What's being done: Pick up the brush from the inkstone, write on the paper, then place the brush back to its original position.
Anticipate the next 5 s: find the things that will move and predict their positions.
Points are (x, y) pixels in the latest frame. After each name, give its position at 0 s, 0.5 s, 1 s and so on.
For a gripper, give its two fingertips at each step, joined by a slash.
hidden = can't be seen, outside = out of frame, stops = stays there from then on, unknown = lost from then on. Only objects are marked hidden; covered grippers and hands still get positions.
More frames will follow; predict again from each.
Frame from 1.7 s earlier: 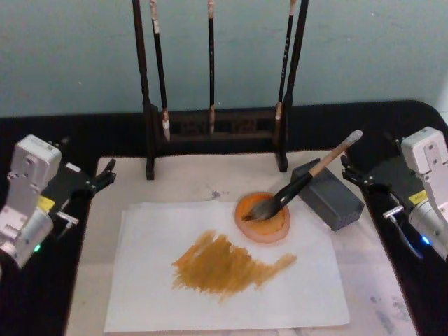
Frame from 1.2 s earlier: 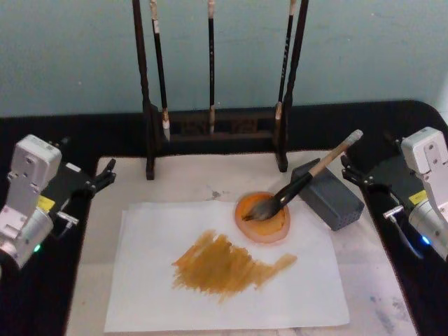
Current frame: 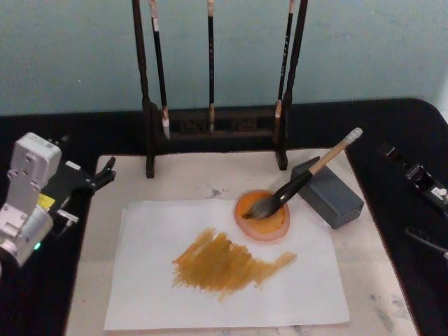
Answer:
large brush with wooden handle: (300, 181) (300, 181) (300, 181) (300, 181) (300, 181) (300, 181) (300, 181) (297, 174) (296, 152) (279, 135) (268, 132)
robot's right gripper: (383, 147)/(400, 169) (379, 150)/(389, 178) (353, 141)/(365, 168) (331, 127)/(344, 152) (331, 129)/(343, 151) (335, 136)/(340, 145) (337, 139)/(339, 144) (332, 127)/(334, 132) (334, 96)/(337, 101) (283, 73)/(288, 73) (259, 78)/(265, 74)

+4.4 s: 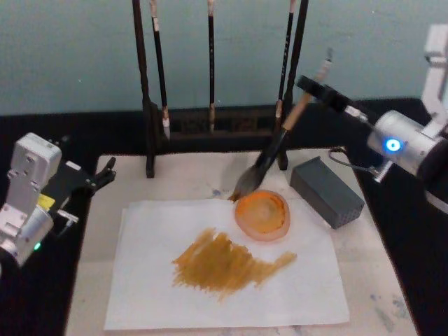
large brush with wooden handle: (281, 136) (268, 132) (270, 132) (271, 131) (257, 130) (205, 138) (179, 168) (199, 177) (216, 169) (204, 178) (186, 191)
robot's right gripper: (298, 76)/(303, 78) (257, 80)/(264, 76) (262, 75)/(268, 71) (261, 76)/(268, 72) (244, 73)/(250, 68) (180, 80)/(186, 75) (154, 119)/(159, 112) (176, 127)/(182, 122) (198, 121)/(204, 115) (163, 125)/(169, 118) (165, 144)/(170, 138)

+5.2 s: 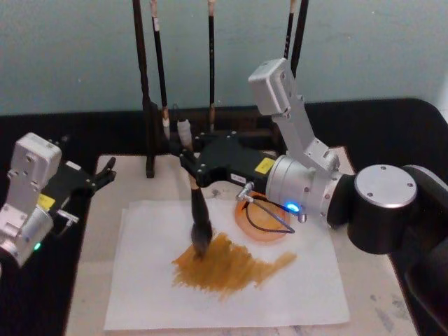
large brush with wooden handle: (195, 190) (220, 182) (199, 170) (169, 189) (188, 196) (213, 192) (218, 182) (212, 149) (249, 121) (295, 141) (316, 159)
robot's right gripper: (173, 142)/(179, 136) (196, 134)/(202, 128) (173, 118)/(179, 112) (139, 137)/(145, 130) (163, 147)/(169, 141) (192, 141)/(198, 135) (198, 133)/(204, 128) (199, 93)/(206, 88) (245, 64)/(253, 60) (327, 85)/(333, 86) (351, 102)/(355, 104)

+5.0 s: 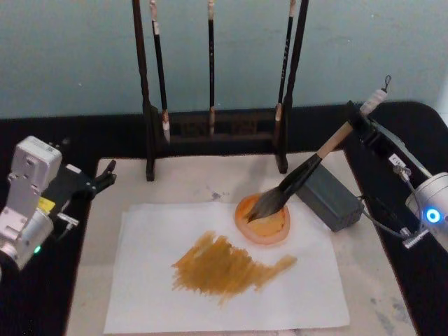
large brush with wooden handle: (316, 159) (312, 166) (308, 173) (302, 178) (299, 177) (298, 173) (299, 175) (301, 178) stops
robot's right gripper: (351, 102)/(355, 104) (345, 103)/(350, 105) (343, 118)/(346, 121) (337, 125)/(340, 128) (328, 123)/(331, 127) (328, 125)/(330, 128) (331, 127)/(333, 131) (339, 137)/(342, 142) (341, 139)/(343, 144) (339, 136)/(341, 141) (337, 133)/(342, 143)

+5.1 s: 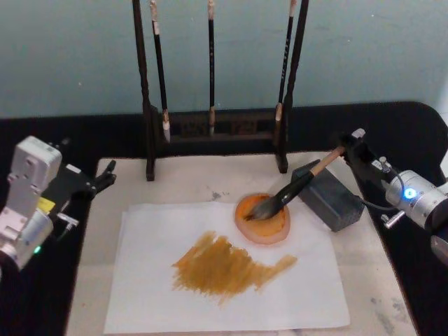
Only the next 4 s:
robot's right gripper: (336, 132)/(342, 145) (333, 126)/(346, 151) (343, 120)/(357, 148) (365, 112)/(397, 125) (333, 147)/(378, 133) (340, 165)/(383, 156) (338, 171)/(380, 162) stops

